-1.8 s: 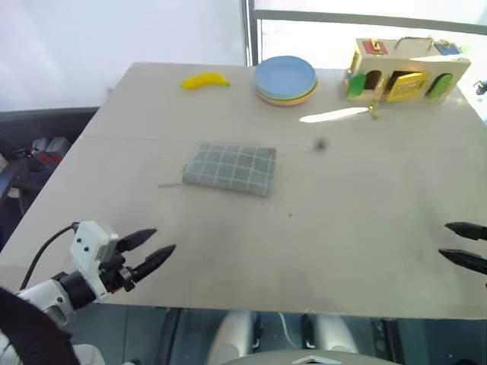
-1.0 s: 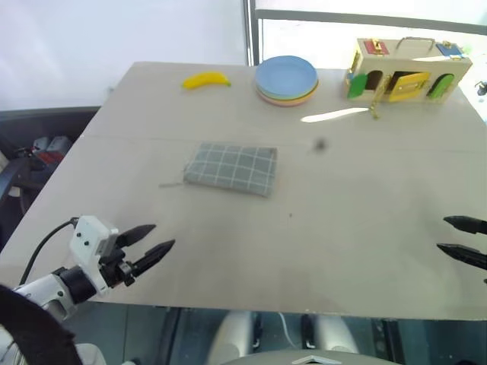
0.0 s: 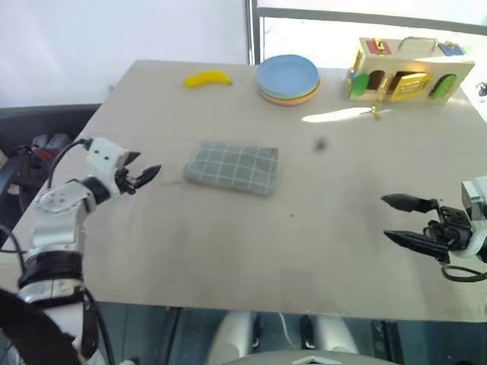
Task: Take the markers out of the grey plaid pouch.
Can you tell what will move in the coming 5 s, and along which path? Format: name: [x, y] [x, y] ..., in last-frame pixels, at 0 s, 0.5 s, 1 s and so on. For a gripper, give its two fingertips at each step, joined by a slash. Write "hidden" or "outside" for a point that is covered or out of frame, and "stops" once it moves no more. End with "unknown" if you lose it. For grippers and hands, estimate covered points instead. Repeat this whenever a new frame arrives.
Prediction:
grey plaid pouch: [231, 169] [244, 165] [258, 162] [281, 170] [313, 183] [338, 192] [338, 196] [339, 193] [340, 183] [336, 178] [334, 178]
left gripper: [141, 153]/[161, 165] [181, 155]/[194, 174] [220, 156]/[226, 183] [247, 163]/[249, 185] [271, 173]/[273, 185] [288, 181]/[290, 185] [292, 184]/[293, 188] [293, 181]/[295, 185] [297, 176]/[300, 179] [290, 176]/[293, 180] [284, 178]/[287, 182]
right gripper: [381, 198]/[383, 232] [383, 196]/[383, 229] [385, 194]/[383, 227] [370, 190]/[367, 225] [344, 185]/[341, 223] [319, 187]/[314, 227] [312, 165]/[302, 205] [304, 163]/[298, 182] [313, 157]/[311, 161] [357, 153]/[356, 157] [395, 156]/[394, 159]

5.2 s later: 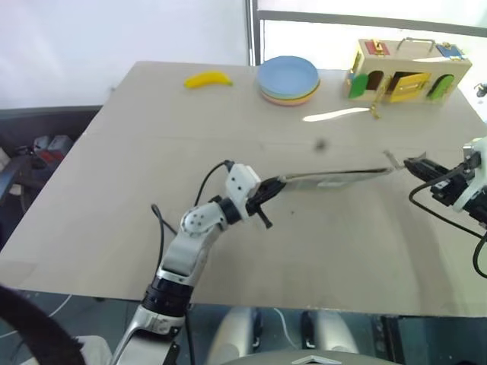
grey plaid pouch: [336, 178] [333, 182] [333, 182] [334, 184] [338, 184] [340, 183] [342, 183] [337, 191] [332, 190] [333, 188] [332, 185]
green highlighter: hidden hidden hidden hidden [330, 186] [331, 186] hidden hidden [337, 196] [343, 190] [363, 179]
left gripper: [285, 179]/[287, 182] [284, 176]/[286, 180] [285, 176]/[288, 180] [288, 179]/[290, 183] [294, 184]/[296, 188] [302, 188]/[303, 192] [309, 189]/[311, 192] [304, 198]/[306, 200] [301, 201]/[303, 203] stops
right gripper: [405, 160]/[403, 163] [380, 139]/[368, 153] [339, 179]/[339, 182] [316, 176]/[317, 184] [320, 176]/[322, 193] [324, 180]/[327, 197] [330, 182]/[334, 200] [323, 190]/[327, 202] [324, 193]/[326, 201] [336, 187]/[338, 196] [369, 173]/[370, 187]

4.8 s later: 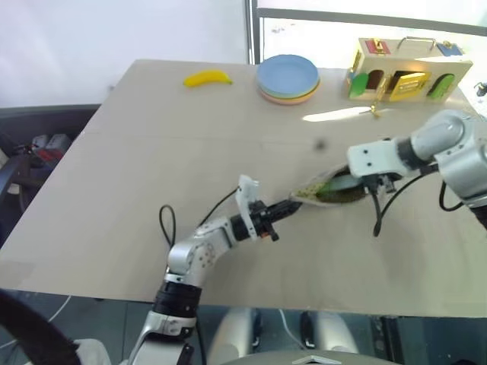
grey plaid pouch: [333, 186] [330, 184] [330, 184] [330, 185] [327, 185] [327, 190] [334, 195] [337, 195] [334, 193] [334, 191] [331, 183]
green highlighter: [349, 182] [383, 176] [415, 215] stops
right gripper: [351, 178]/[353, 187] [397, 167]/[396, 186] [431, 216]/[423, 230] [389, 187]/[383, 203] [341, 183]/[338, 192] [325, 192]/[326, 197] [330, 191]/[336, 208] [325, 191]/[337, 212] [322, 193]/[329, 208] [322, 194]/[325, 202] [328, 183]/[330, 192]

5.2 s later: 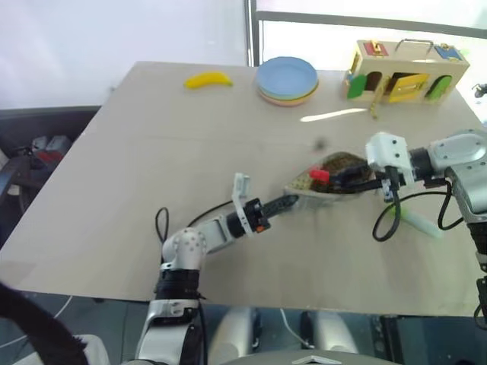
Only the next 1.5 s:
grey plaid pouch: [330, 179] [314, 181] [298, 182] [286, 182]
black marker with red cap: [340, 181] [380, 185] [420, 189] [456, 192]
left gripper: [298, 196]/[299, 198] [274, 191]/[279, 199] [250, 186]/[259, 199] [211, 176]/[236, 199]
right gripper: [330, 177]/[333, 187] [356, 183]/[353, 197] [381, 190]/[374, 208] [406, 211]/[395, 232]

